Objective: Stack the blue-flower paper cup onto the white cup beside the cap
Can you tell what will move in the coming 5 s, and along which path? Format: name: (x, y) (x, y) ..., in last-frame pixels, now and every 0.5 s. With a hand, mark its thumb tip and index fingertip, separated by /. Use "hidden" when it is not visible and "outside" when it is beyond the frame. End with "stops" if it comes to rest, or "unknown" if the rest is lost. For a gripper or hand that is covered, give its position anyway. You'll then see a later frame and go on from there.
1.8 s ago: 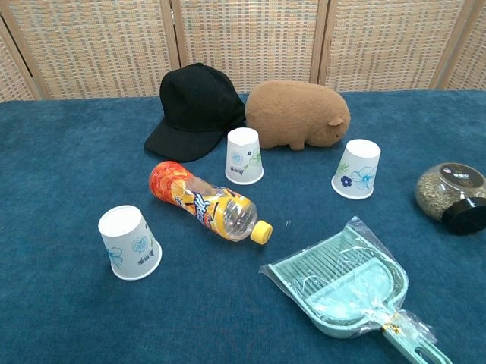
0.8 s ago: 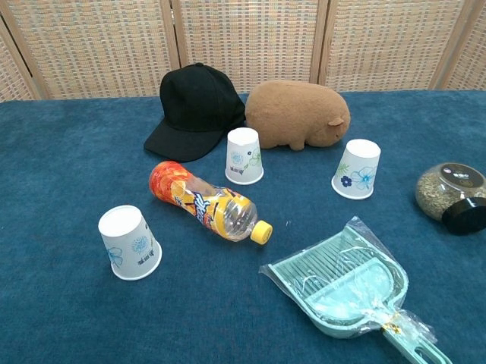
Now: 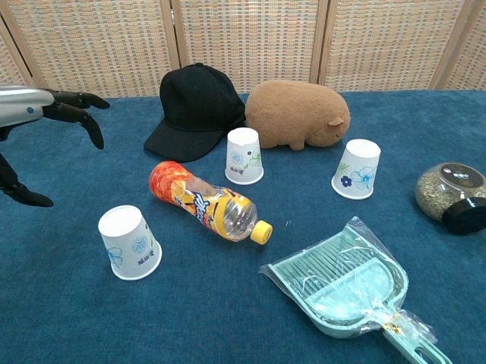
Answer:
white paper cup with light blue flowers: (130, 243) (130, 243) (130, 243) (132, 236) (152, 153) (188, 107) (224, 111) (242, 133) (244, 152) stops
left robot hand: (52, 204)/(100, 147) (88, 236)/(139, 183) (103, 246)/(139, 206) (112, 241)/(141, 206) (131, 158)/(156, 118) (171, 109)/(191, 72) (210, 112)/(227, 80) (229, 123)/(254, 80) (189, 125)/(222, 51) (83, 121)/(108, 25) outside

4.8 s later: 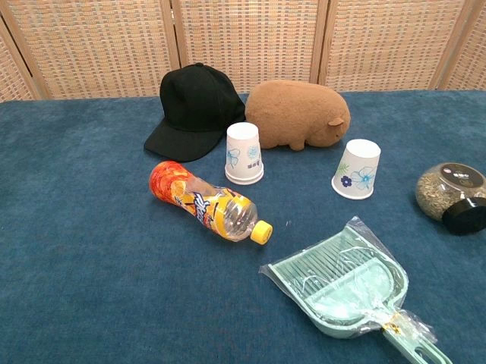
white paper cup with navy and light blue flowers: (356, 169) (356, 169) (356, 169) (356, 169) (356, 169) (354, 171) (345, 128) (305, 96) (268, 105) (254, 108) (242, 127)
right robot hand: outside (484, 95)/(474, 30) (400, 121)/(374, 71) (390, 153)/(367, 114) (379, 168)/(357, 133) (364, 175)/(348, 145) (353, 133)/(338, 100) (314, 104)/(301, 66) (275, 112)/(264, 75) (259, 115)/(249, 79) (243, 121)/(228, 78)

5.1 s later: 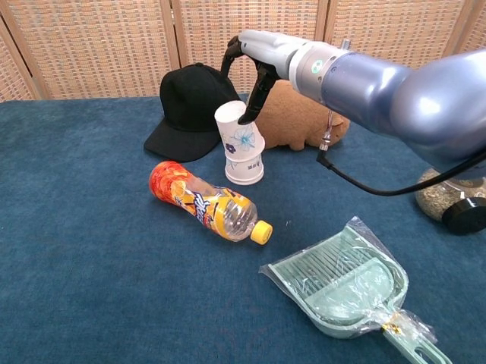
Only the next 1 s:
white paper cup with navy and light blue flowers: (239, 131) (244, 144) (244, 149)
right robot hand: (240, 122)/(223, 77) (281, 122)/(258, 56) (386, 136)/(359, 50)

